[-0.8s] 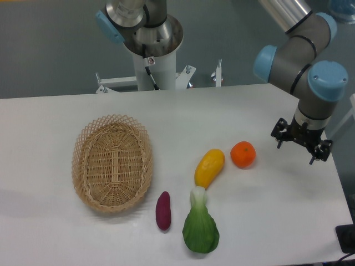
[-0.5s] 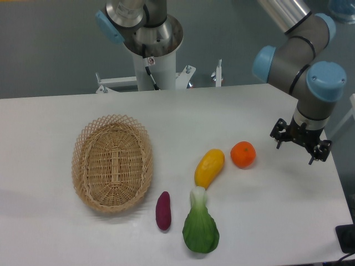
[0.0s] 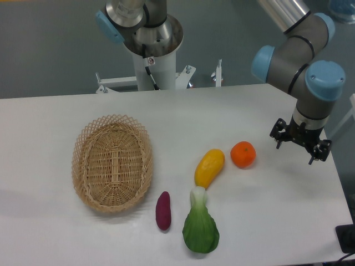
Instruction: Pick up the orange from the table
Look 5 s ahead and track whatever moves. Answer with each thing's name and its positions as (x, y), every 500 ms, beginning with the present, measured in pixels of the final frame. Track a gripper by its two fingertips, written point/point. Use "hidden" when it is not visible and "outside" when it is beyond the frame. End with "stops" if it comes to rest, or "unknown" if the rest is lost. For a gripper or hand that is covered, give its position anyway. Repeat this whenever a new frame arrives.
orange: (243, 155) (243, 155) (243, 155) (243, 155) (243, 155) (243, 155) (243, 155) (243, 155) (244, 155) (251, 156) (262, 158)
gripper: (310, 161)/(280, 147) (303, 162)/(273, 148) (289, 163)/(261, 148) (270, 154)/(244, 139) (253, 156)/(229, 140) (251, 155)/(227, 139) (256, 157)/(232, 142) (254, 161)/(230, 147) (251, 160)/(233, 150) (259, 161)/(241, 151) (273, 166)/(253, 156)

